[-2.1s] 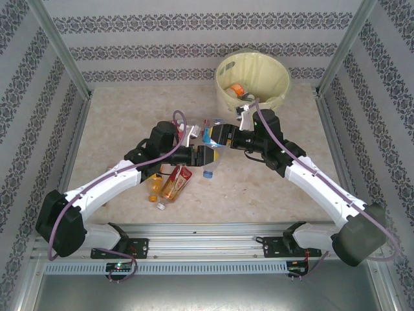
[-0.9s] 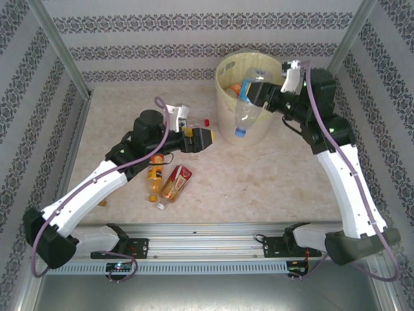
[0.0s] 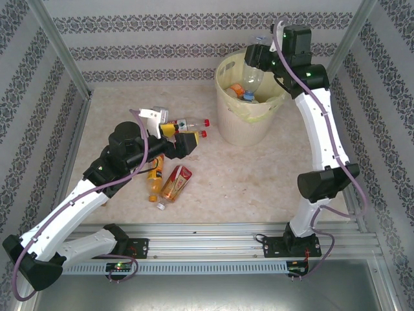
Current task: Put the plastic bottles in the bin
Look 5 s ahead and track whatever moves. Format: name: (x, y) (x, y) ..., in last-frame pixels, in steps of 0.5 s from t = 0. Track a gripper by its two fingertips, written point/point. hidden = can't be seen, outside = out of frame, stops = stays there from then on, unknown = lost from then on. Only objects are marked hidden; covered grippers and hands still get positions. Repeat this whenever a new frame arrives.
clear bottle with blue label and cap: (256, 67) (247, 77) (246, 82) (251, 86) stops
bottle with red and gold label: (175, 185) (175, 185) (175, 185) (175, 185) (175, 185) (175, 185) (175, 185) (177, 185) (178, 185) (182, 180) (207, 158)
robot's left gripper: (179, 127)/(198, 134) (174, 132)/(195, 138) (166, 137)/(188, 142) (160, 147)/(184, 152) (159, 173)/(182, 179) (161, 186)/(183, 194) (164, 191)/(184, 201) (167, 194)/(185, 202) (166, 197)/(186, 200) (169, 194)/(184, 195) (200, 171)/(213, 173)
robot's right gripper: (250, 52)/(266, 55) (242, 66)/(258, 69) (240, 66)/(262, 72) (252, 75)/(278, 78) (235, 132)/(256, 133) (228, 147)/(248, 148) (228, 148)/(247, 150) (228, 148)/(247, 150) (230, 149)/(249, 150) (229, 149)/(248, 151) (223, 141)/(237, 147)

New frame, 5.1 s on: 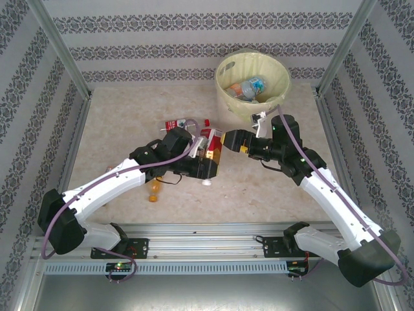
bottle with red and gold label: (212, 154) (224, 149) (229, 148) (240, 138) (260, 111) (263, 95) (265, 79) (263, 79) (265, 89) (268, 93) (268, 93)
robot's left gripper: (205, 170)/(217, 172) (223, 165)/(230, 166) (225, 165)/(232, 166) (220, 157)/(231, 158) (204, 131)/(218, 137) (179, 125)/(198, 134) (169, 126)/(191, 135) (165, 129)/(188, 138) (164, 133)/(187, 140) (163, 140)/(187, 147) (150, 149)/(175, 149)
robot's right gripper: (222, 139)/(235, 145) (220, 136)/(232, 142) (221, 135)/(229, 140) (235, 126)/(242, 131) (253, 98)/(266, 100) (262, 54)/(281, 55) (261, 55)/(280, 57) (257, 66)/(275, 69) (254, 70)/(277, 74) (262, 70)/(286, 75) (244, 116)/(262, 119)

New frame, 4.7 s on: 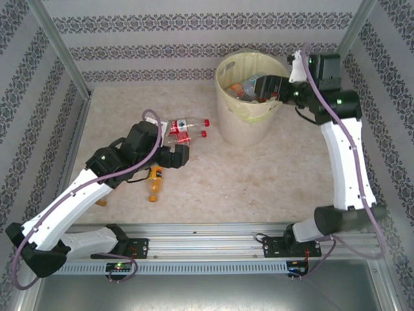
orange juice bottle with orange cap: (155, 176) (155, 176) (155, 176) (156, 176) (158, 175) (163, 168) (179, 155) (195, 151) (204, 152) (210, 149) (249, 108)
robot's left gripper: (160, 146)/(185, 150) (145, 155)/(170, 152) (146, 172)/(168, 170) (147, 184)/(169, 182) (150, 189)/(167, 187) (155, 184)/(168, 182) (175, 165)/(186, 165) (192, 166)/(202, 168) (198, 168)/(208, 171) (197, 159)/(214, 165) (202, 139)/(218, 146)
robot's right gripper: (258, 86)/(280, 90) (235, 136)/(251, 136) (228, 143)/(245, 145) (230, 144)/(247, 145) (229, 145)/(247, 147) (229, 148)/(246, 150) (212, 143)/(227, 149) (197, 133)/(212, 139) (199, 134)/(209, 138) (206, 130)/(214, 133) (245, 89)/(258, 91)

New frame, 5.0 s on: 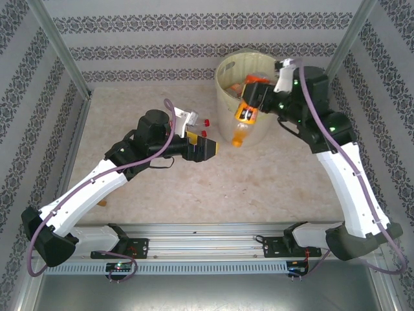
orange juice bottle with orange cap: (249, 108) (262, 74) (263, 66) (259, 71) (264, 81) (268, 91) stops
clear cola bottle with red label: (178, 141) (178, 141) (178, 141) (178, 141) (178, 141) (178, 141) (178, 141) (178, 141) (178, 141) (179, 141) (182, 148)
robot's left gripper: (202, 139)/(218, 146) (200, 136)/(217, 143) (198, 134)/(215, 142) (193, 138)/(211, 145) (189, 141)/(208, 148) (184, 139)/(204, 149) (171, 136)/(189, 145) (161, 134)/(179, 145) (161, 135)/(178, 146) (163, 140)/(179, 149) (165, 158)/(180, 165)
robot's right gripper: (245, 89)/(257, 91) (258, 53)/(273, 54) (264, 43)/(278, 45) (253, 55)/(266, 58) (250, 63)/(270, 70) (253, 72)/(276, 77) (237, 119)/(259, 118) (239, 141)/(259, 141) (240, 143)/(260, 143) stops

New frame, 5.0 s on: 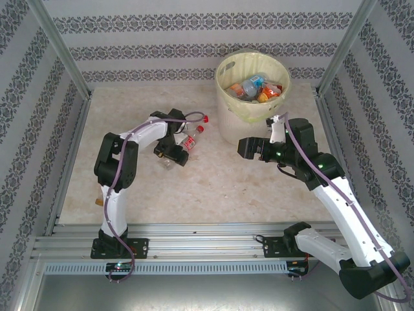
clear cola bottle with red label: (182, 148) (186, 143) (197, 140) (208, 140) (216, 141) (228, 136) (247, 111) (261, 71) (257, 57) (249, 62) (247, 65)
robot's left gripper: (165, 157)/(180, 164) (167, 163)/(178, 167) (186, 161)/(197, 164) (205, 163)/(213, 166) (210, 166)/(218, 170) (210, 162)/(224, 168) (211, 152)/(225, 159) (209, 149)/(223, 156) (205, 149)/(220, 157) (195, 150)/(212, 159) (187, 148)/(205, 159)
robot's right gripper: (239, 145)/(258, 146) (237, 144)/(256, 147) (223, 139)/(238, 144) (213, 130)/(226, 136) (212, 132)/(223, 136) (220, 133)/(228, 135) (248, 106)/(258, 108) (259, 56)/(272, 59) (257, 39)/(269, 46) (249, 51)/(259, 61) (252, 52)/(268, 69)

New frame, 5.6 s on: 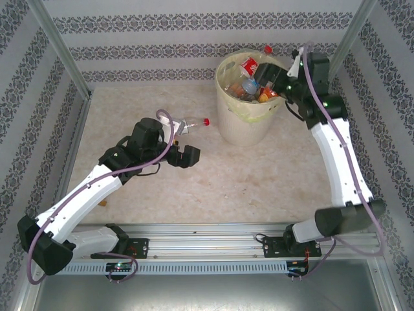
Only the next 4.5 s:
water bottle with red and white label: (184, 126) (184, 126) (184, 126) (184, 126) (183, 128) (183, 131) (188, 128) (205, 136) (219, 138) (226, 140)
robot's left gripper: (179, 143)/(199, 152) (174, 132)/(194, 140) (175, 125)/(193, 135) (168, 122)/(185, 134) (169, 125)/(185, 136) (172, 137)/(182, 143) (177, 138)/(187, 141) (200, 154)/(209, 155) (218, 157)/(226, 160) (217, 154)/(231, 159)
robot's right gripper: (259, 71)/(280, 82) (255, 120)/(275, 123) (252, 139)/(270, 142) (251, 146)/(268, 151) (248, 147)/(265, 151) (247, 146)/(263, 150) (247, 143)/(262, 149) (233, 140)/(247, 147) (217, 138)/(231, 142) (225, 136)/(233, 138)

